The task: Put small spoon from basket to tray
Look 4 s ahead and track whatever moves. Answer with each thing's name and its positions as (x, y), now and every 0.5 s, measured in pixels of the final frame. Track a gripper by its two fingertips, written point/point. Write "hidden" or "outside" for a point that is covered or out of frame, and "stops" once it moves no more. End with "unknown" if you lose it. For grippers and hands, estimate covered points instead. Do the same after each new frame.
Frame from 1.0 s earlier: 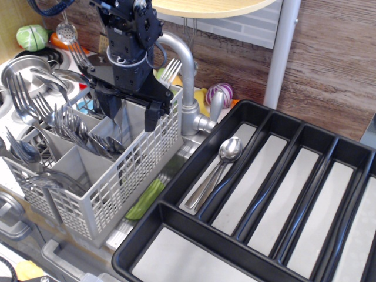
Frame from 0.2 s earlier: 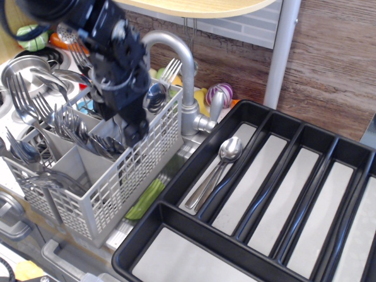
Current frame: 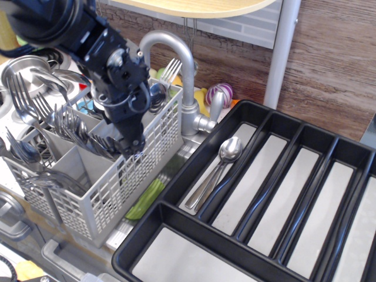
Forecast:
small metal spoon: (122, 161) (122, 161) (122, 161) (121, 161) (122, 161) (125, 113) (126, 68) (150, 81) (164, 114)
black robot gripper: (112, 134)/(130, 157) (114, 147)/(120, 159) (116, 151)/(119, 158) (117, 152)/(121, 156) (120, 155)/(125, 159) (131, 104)/(138, 107) (140, 53)/(147, 55) (166, 52)/(174, 54) (168, 86)/(177, 86)

